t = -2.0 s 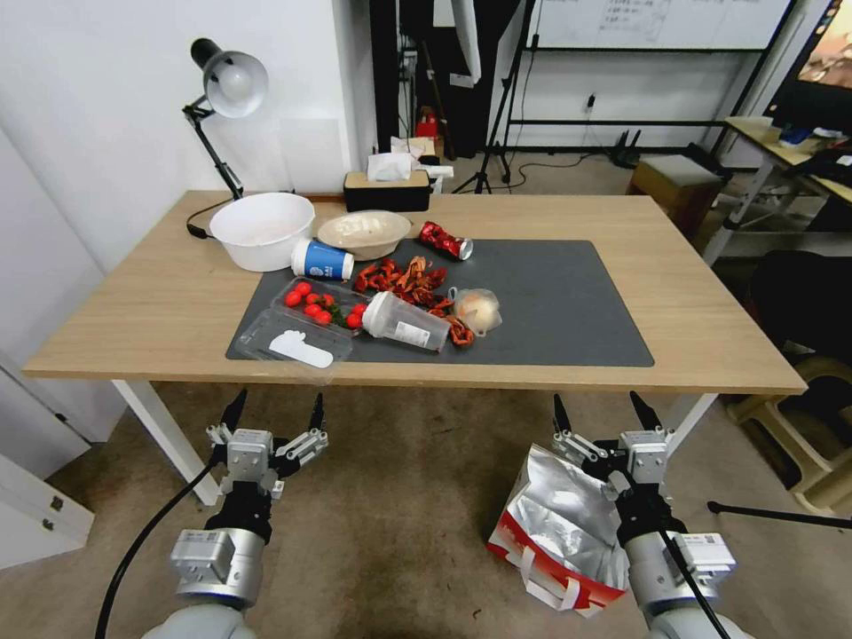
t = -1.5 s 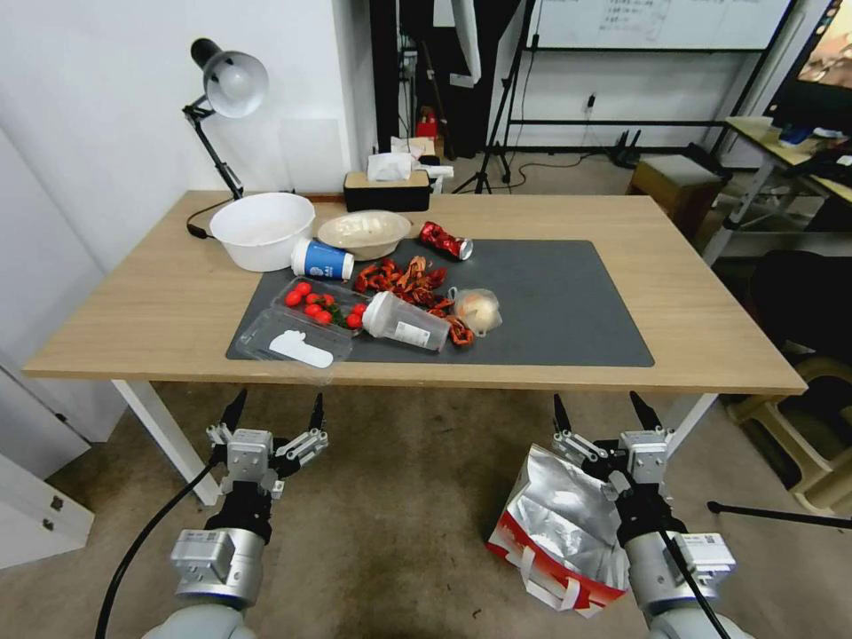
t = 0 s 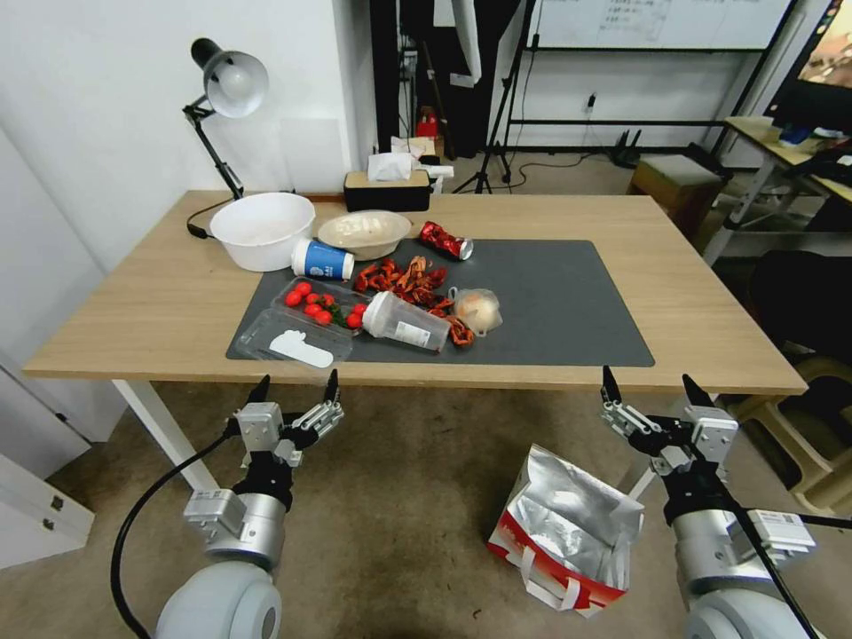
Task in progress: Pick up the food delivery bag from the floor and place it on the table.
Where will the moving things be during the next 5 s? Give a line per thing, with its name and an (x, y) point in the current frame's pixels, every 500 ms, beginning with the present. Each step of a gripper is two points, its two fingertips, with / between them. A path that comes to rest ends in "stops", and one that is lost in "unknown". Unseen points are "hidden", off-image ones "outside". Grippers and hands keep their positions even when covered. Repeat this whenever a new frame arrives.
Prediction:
red and white delivery bag: (564, 532) (567, 531) (569, 529) (571, 527) (574, 524) (576, 521) (579, 518) (582, 515) (584, 511) (587, 508) (589, 504)

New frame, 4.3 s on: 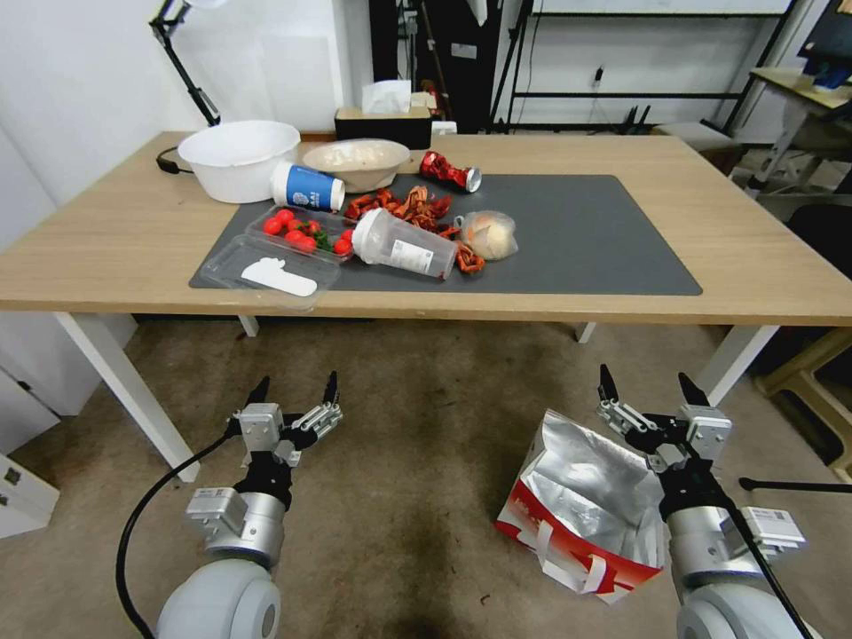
red and white delivery bag: (586, 510) (588, 506) (590, 502) (593, 499) (596, 495) (599, 491) (601, 487) (605, 482) (608, 477) (614, 472) (618, 470)

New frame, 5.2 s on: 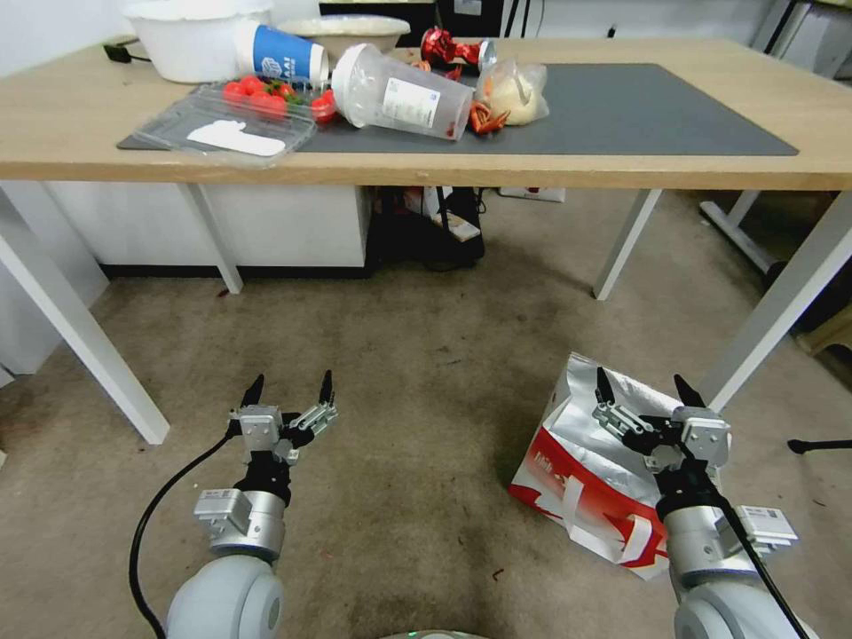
robot's right gripper: (676, 377)/(602, 370) (675, 375)/(601, 369) (666, 349)/(603, 359) (660, 346)/(615, 373) (642, 345)/(607, 376) (630, 356)/(599, 388) (610, 361)/(592, 380) (598, 365)/(584, 381) (590, 389)/(590, 389) (605, 392)/(605, 392) (602, 374)/(601, 374)

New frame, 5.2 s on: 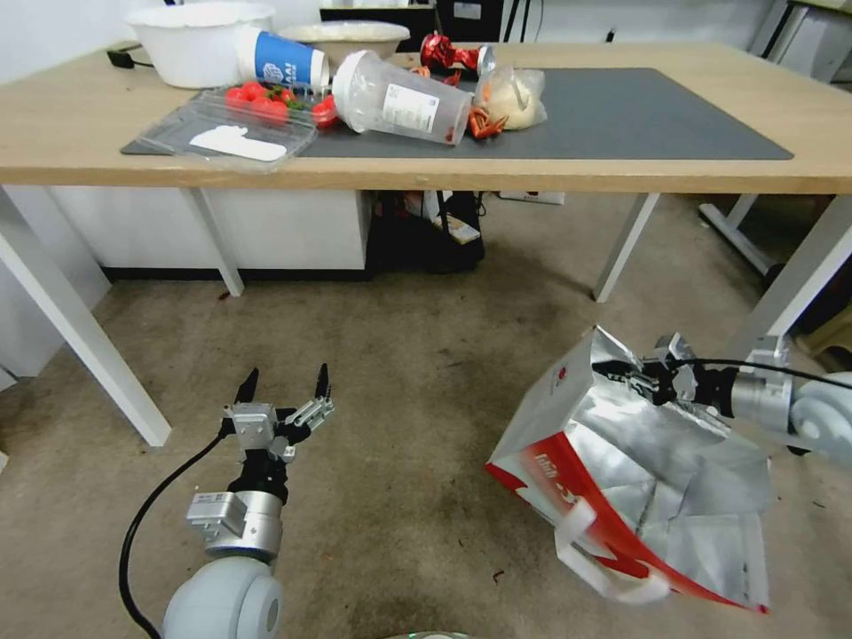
red and white delivery bag: (634, 475) (628, 494) (628, 510) (627, 515) (628, 516) (629, 518) stops
robot's right gripper: (595, 369)/(595, 369) (569, 365)/(569, 366) (557, 387)/(557, 387) (556, 390)/(556, 390) (557, 393)/(557, 393) (557, 394)/(557, 394) stops

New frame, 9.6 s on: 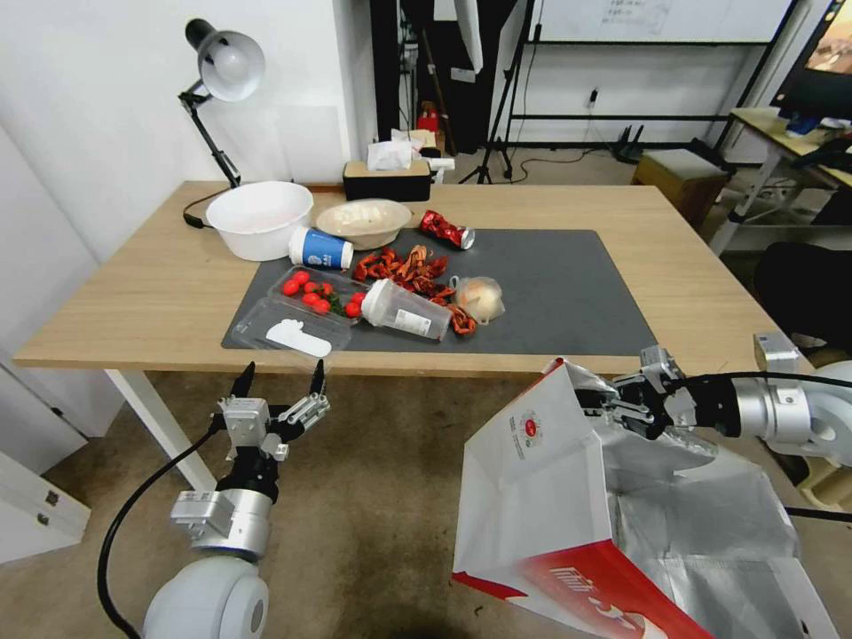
red and white delivery bag: (630, 526) (630, 526) (629, 526) (623, 512) (603, 450) (583, 388) (586, 313) (605, 230) (634, 174) (669, 168) (667, 197)
robot's right gripper: (557, 404)/(557, 404) (557, 404)/(557, 404) (557, 404)/(557, 404) (554, 398)/(554, 398) (546, 348)/(546, 348) (546, 249)/(546, 249) (625, 77)/(625, 77) (687, 18)/(686, 18) outside (783, 21)/(783, 21) (757, 62)/(757, 62)

